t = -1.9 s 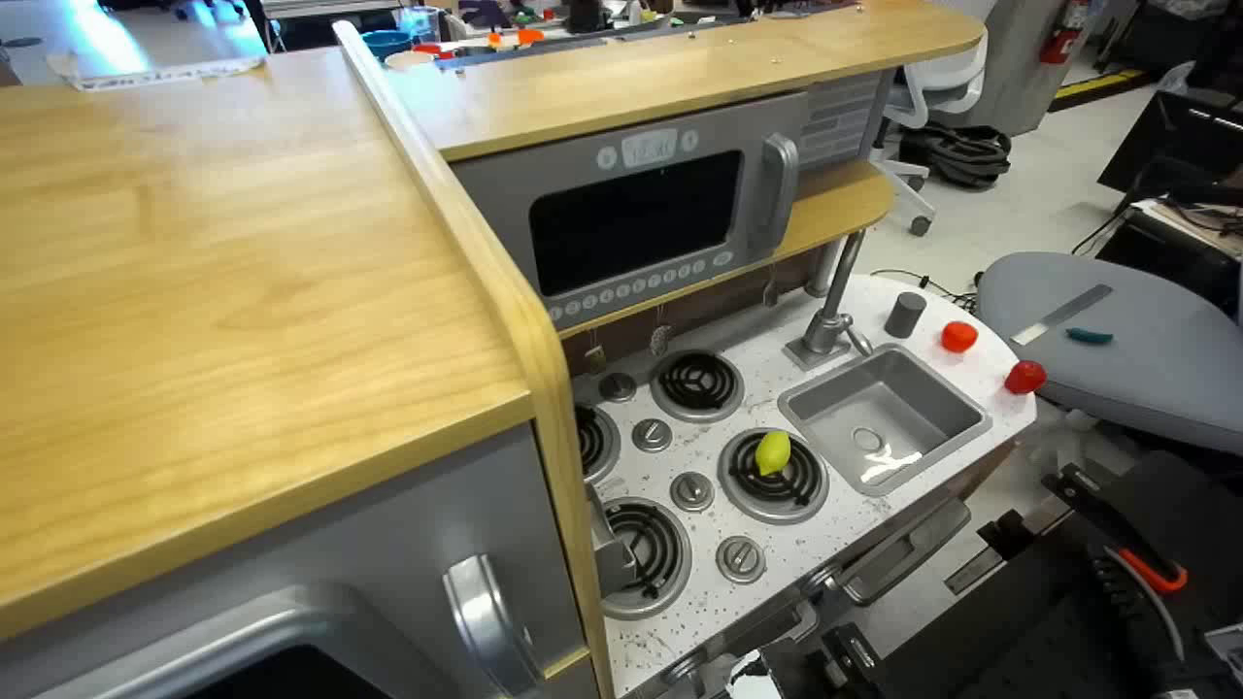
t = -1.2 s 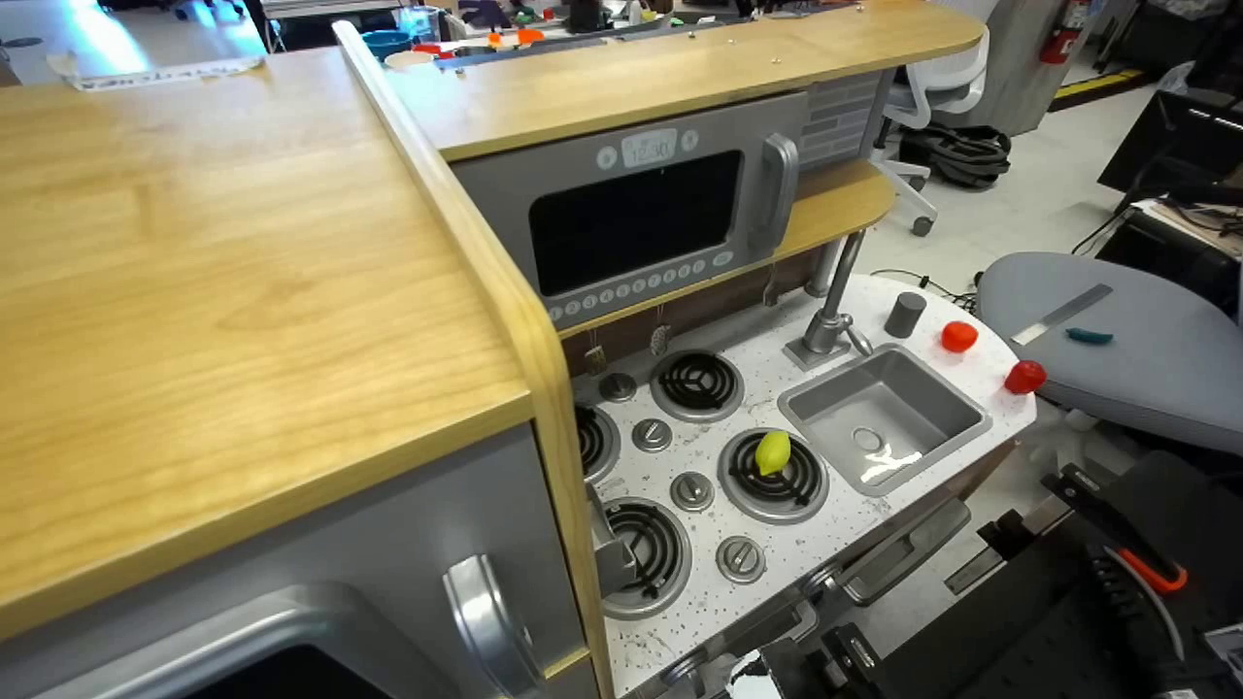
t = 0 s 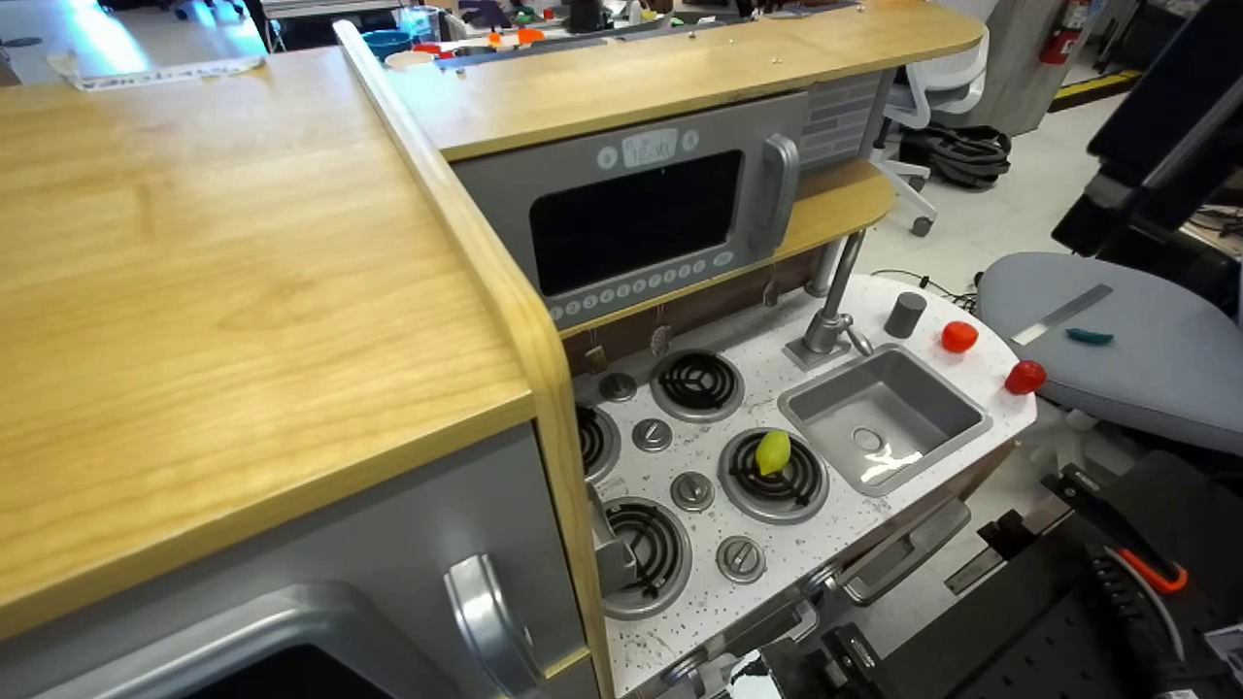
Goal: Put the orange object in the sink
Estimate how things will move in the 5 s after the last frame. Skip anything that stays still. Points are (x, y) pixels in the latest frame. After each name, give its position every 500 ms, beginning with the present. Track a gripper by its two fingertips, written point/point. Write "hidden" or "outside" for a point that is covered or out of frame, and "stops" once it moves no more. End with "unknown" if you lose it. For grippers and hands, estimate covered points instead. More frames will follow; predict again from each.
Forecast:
gripper: (1155, 220)/(1077, 245) (1108, 235)/(1033, 253) (1104, 226)/(1038, 241) (1134, 206)/(1069, 219) (1110, 239)/(1048, 250) (1045, 274)/(987, 284) (1018, 293)/(964, 304) (989, 308)/(937, 320) (981, 320)/(931, 335) (985, 334)/(937, 349) (959, 333)/(932, 342)

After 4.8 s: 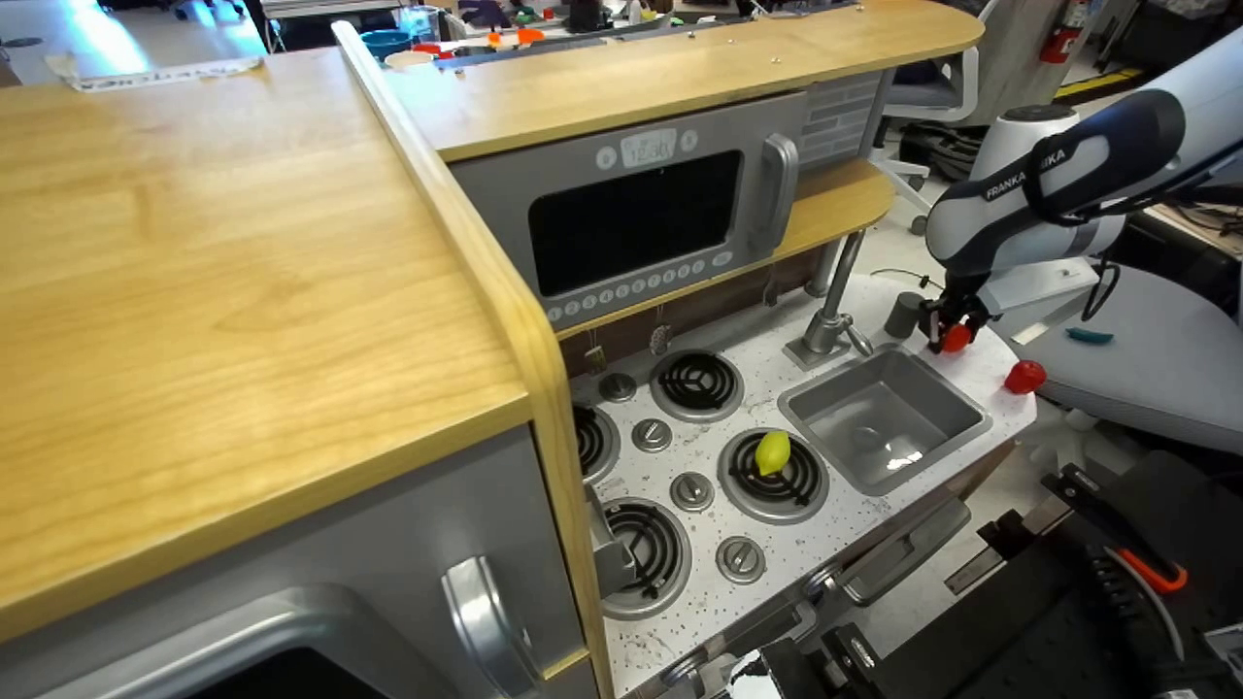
orange toy fruit: (954, 336) (945, 342) (936, 348) (919, 366) (886, 410) (887, 408) (890, 421) (880, 432) (872, 441) (862, 444) (860, 442)
gripper: (968, 338)/(936, 349) (946, 332)/(919, 342) (972, 331)/(948, 345) (922, 363)/(901, 382) (887, 411)/(864, 433) (901, 402)/(875, 422) (902, 416)/(877, 437) (885, 425)/(861, 446) (891, 436)/(869, 458) (867, 431)/(849, 454) (870, 419)/(845, 455)

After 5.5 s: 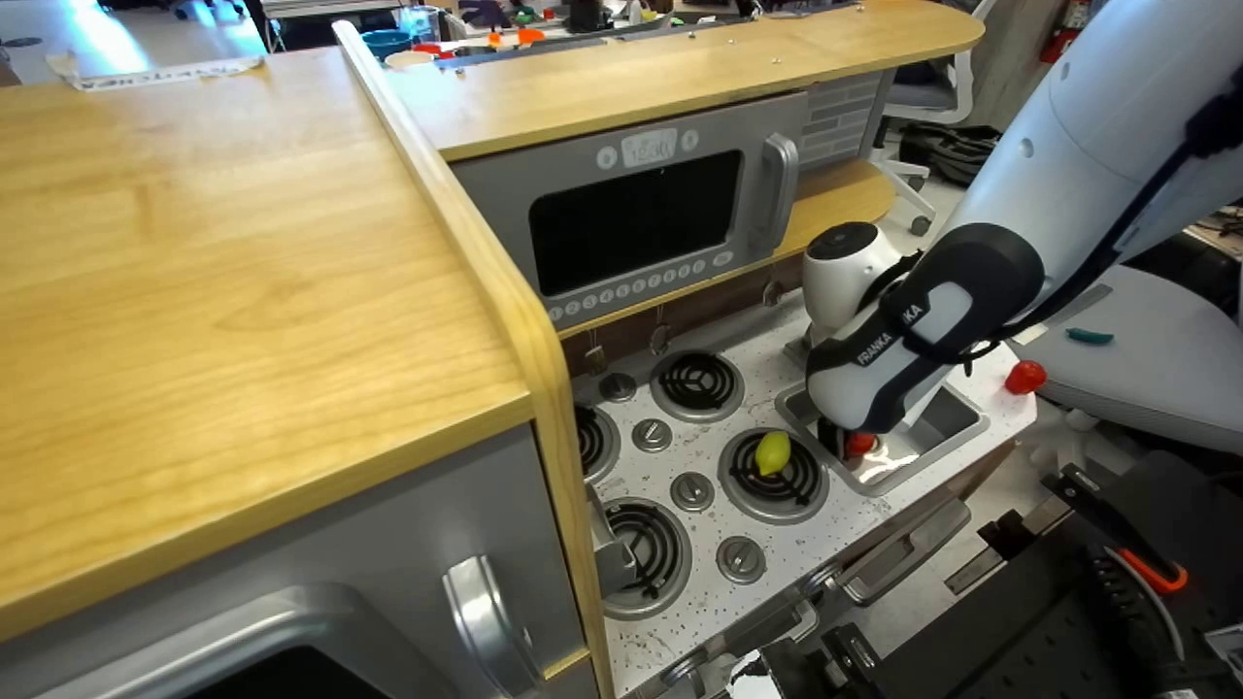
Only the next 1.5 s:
gripper: (874, 410)/(843, 453) (883, 391)/(842, 425) (995, 374)/(943, 401) (1052, 332)/(987, 344)

